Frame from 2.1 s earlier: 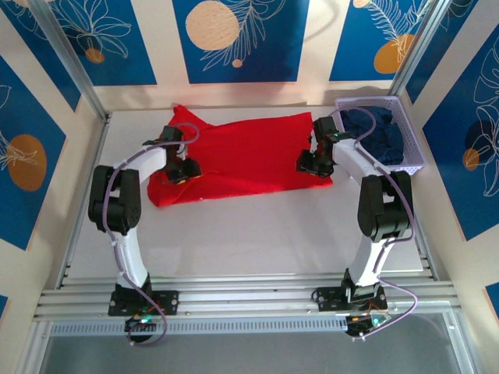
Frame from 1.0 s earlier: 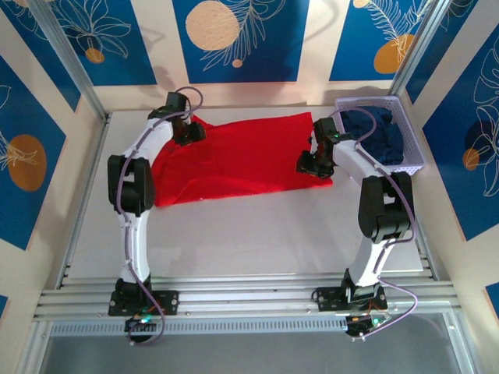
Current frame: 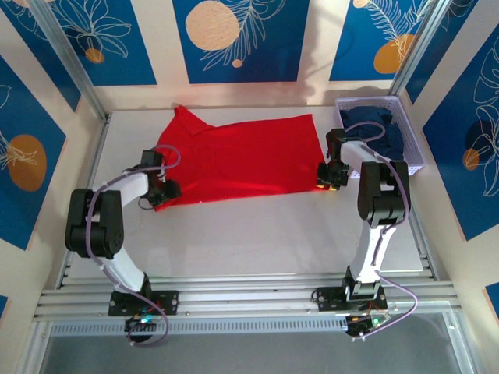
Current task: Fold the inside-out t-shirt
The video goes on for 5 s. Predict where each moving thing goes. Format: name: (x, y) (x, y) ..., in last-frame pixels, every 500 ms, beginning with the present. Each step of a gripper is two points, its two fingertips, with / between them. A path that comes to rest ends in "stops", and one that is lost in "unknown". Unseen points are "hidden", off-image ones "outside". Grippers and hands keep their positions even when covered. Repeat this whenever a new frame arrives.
red t-shirt: (239, 161) (239, 181) (239, 182) (245, 188) (245, 188) (244, 193) (243, 200) stops
robot's left gripper: (165, 200)/(177, 196) (160, 224)/(175, 217) (158, 227)/(174, 218) (154, 237)/(171, 227) (169, 192)/(184, 183) (174, 206)/(189, 199) (171, 186)/(186, 178) (177, 144)/(191, 139) (181, 141)/(189, 138) (184, 140)/(186, 139) (184, 133)/(184, 133)
robot's right gripper: (323, 186)/(330, 188) (333, 207)/(339, 208) (325, 202)/(332, 204) (335, 212)/(342, 213) (312, 176)/(322, 178) (314, 186)/(323, 188) (307, 180)/(318, 181) (289, 165)/(307, 166) (284, 167)/(302, 167) (285, 166)/(303, 166) (312, 149)/(328, 154)

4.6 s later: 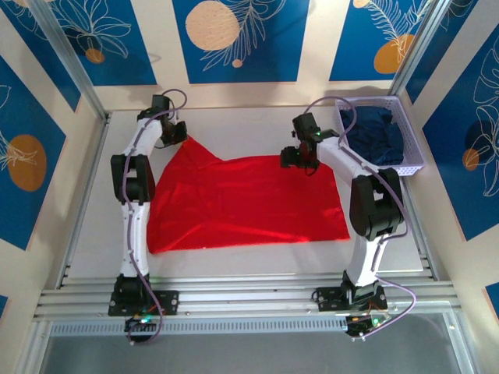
red t-shirt: (243, 200) (243, 200) (242, 199) (242, 199) (243, 199) (245, 205) (246, 211) stops
robot's left gripper: (185, 140)/(185, 140) (184, 129)/(184, 129) (184, 129)/(184, 129) (182, 123)/(182, 123) (174, 131)/(174, 131) (170, 155)/(170, 155) (167, 179)/(167, 179) (166, 192)/(166, 192) (167, 201)/(167, 201) (169, 208)/(169, 208) (170, 209)/(170, 209)
robot's right gripper: (287, 163)/(305, 163) (315, 150)/(329, 155) (318, 151)/(327, 154) (323, 150)/(323, 150) (325, 147)/(325, 147) (329, 159)/(329, 159) (333, 172)/(333, 173) (335, 183)/(335, 183) (336, 187)/(336, 187) (332, 190)/(341, 190) (240, 197)/(250, 193)

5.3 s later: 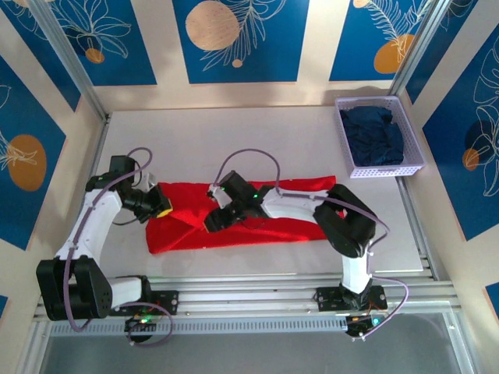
robot's left gripper: (170, 210)/(170, 210) (171, 211)/(171, 211) (171, 212)/(171, 212) (171, 212)/(171, 212) (171, 212)/(171, 212) (171, 214)/(171, 214) (172, 224)/(172, 224) (176, 230)/(176, 230) (165, 235)/(177, 226) (143, 211)/(165, 199) (149, 209)/(173, 197)
robot's right gripper: (207, 226)/(216, 221) (199, 228)/(207, 225) (200, 226)/(202, 225) (200, 230)/(207, 227) (198, 226)/(206, 223) (204, 224)/(205, 224) (214, 226)/(214, 226) (223, 226)/(223, 226) (228, 233)/(235, 230) (213, 219)/(219, 217) (219, 223)/(225, 222)

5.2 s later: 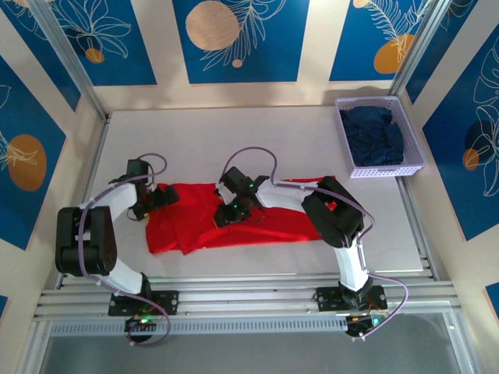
red t-shirt: (246, 213) (246, 213) (246, 213) (247, 213) (249, 213) (245, 212) (225, 206) (197, 203) (186, 201) (189, 200) (200, 200)
robot's left gripper: (151, 213)/(174, 201) (153, 214)/(175, 203) (156, 213)/(171, 206) (172, 210)/(183, 205) (184, 211)/(187, 210) (184, 208)/(184, 208) (156, 194)/(156, 194) (117, 182)/(117, 182) (116, 178)/(116, 178) (125, 177)/(125, 177) (165, 175)/(165, 175)
robot's right gripper: (218, 224)/(224, 222) (218, 225)/(223, 223) (216, 226)/(221, 224) (215, 228)/(220, 226) (214, 228)/(220, 226) (213, 221)/(222, 218) (238, 197)/(248, 195) (254, 188)/(264, 188) (249, 194)/(257, 194) stops

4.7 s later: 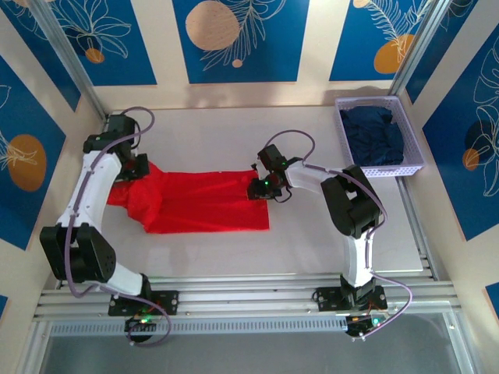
red t-shirt: (191, 199) (207, 201) (222, 202) (222, 202) (223, 202) (224, 202) (226, 202) (235, 204) (241, 205) (244, 205) (246, 205)
robot's left gripper: (137, 176)/(137, 176) (192, 177)/(192, 177) (244, 182)/(266, 175) (203, 198)/(227, 190) (235, 203)/(257, 200) (250, 207)/(270, 214) (196, 196)/(219, 190) (213, 221)/(235, 218) (210, 193)/(231, 186) (210, 221)/(232, 216) (201, 171)/(224, 166)
robot's right gripper: (250, 197)/(256, 197) (248, 196)/(256, 196) (282, 179)/(291, 181) (254, 174)/(266, 177) (260, 169)/(269, 171) (282, 169)/(294, 173) (253, 205)/(261, 207) (265, 190)/(272, 192) (273, 181)/(283, 183) (263, 177)/(273, 179) (278, 159)/(295, 162)

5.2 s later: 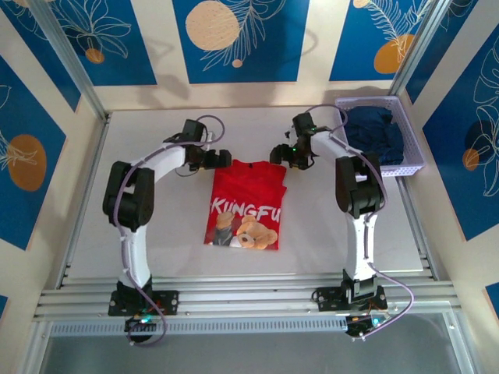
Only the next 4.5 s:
red t-shirt: (246, 205) (246, 205) (247, 204) (248, 197) (247, 171) (244, 139) (246, 164) (248, 199) stops
robot's left gripper: (207, 166)/(229, 163) (220, 169)/(234, 168) (227, 171)/(230, 171) (227, 167)/(227, 167) (227, 153)/(227, 153) (224, 86)/(224, 86) (225, 165)/(225, 165) (224, 191)/(224, 191) (216, 191)/(222, 190) (206, 196)/(224, 193)
robot's right gripper: (273, 162)/(289, 166) (262, 167)/(276, 170) (264, 169)/(266, 170) (267, 159)/(268, 160) (265, 146)/(266, 147) (267, 85)/(269, 85) (261, 163)/(262, 163) (261, 175)/(262, 175) (258, 172)/(265, 172) (264, 161)/(282, 160)

